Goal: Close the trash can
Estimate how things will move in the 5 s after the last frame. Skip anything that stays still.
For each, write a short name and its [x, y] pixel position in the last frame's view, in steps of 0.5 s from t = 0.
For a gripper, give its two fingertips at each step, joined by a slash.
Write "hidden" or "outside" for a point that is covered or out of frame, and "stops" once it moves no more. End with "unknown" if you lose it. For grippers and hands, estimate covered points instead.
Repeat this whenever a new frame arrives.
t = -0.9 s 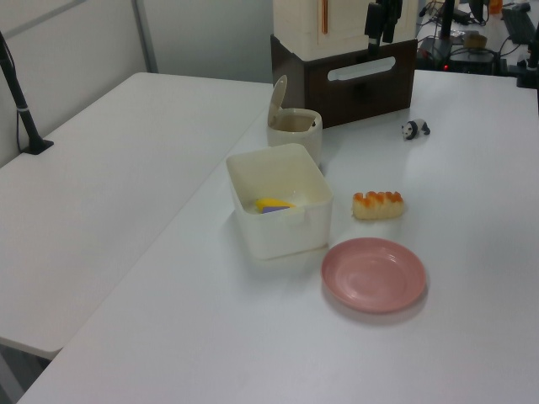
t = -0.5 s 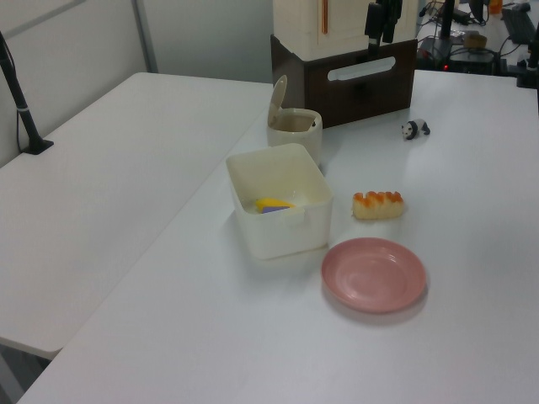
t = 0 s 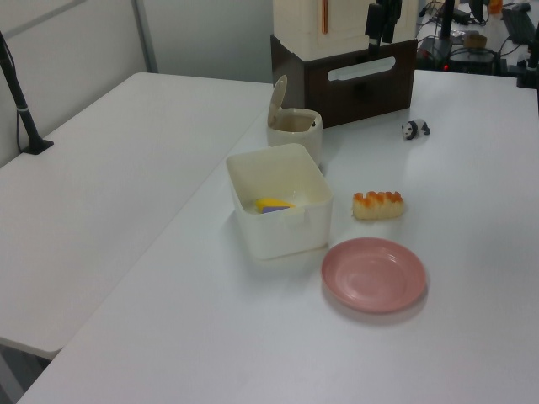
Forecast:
gripper: [386, 44]/[373, 55] [386, 43]/[373, 55] [385, 48]/[373, 60] [385, 48]/[373, 60] [370, 51]/[362, 58] [324, 61]/[323, 61] [300, 64]/[300, 65] [279, 64]/[279, 64] [274, 71]/[273, 71] [274, 78]/[274, 78] [281, 88]/[280, 88]

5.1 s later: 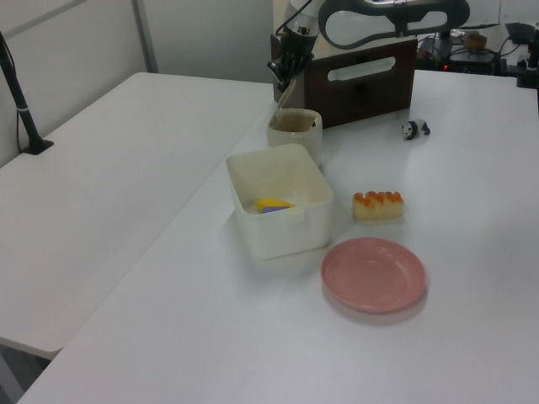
gripper: [282, 89]/[282, 89] [292, 92]/[292, 92] [302, 105]/[301, 105] [311, 115]/[310, 115] [314, 118]/[313, 118] [316, 119]/[316, 119] [315, 95]/[314, 95] [352, 62]/[352, 62] [368, 65]/[367, 65] [375, 47]/[366, 55] [384, 30]/[374, 39]

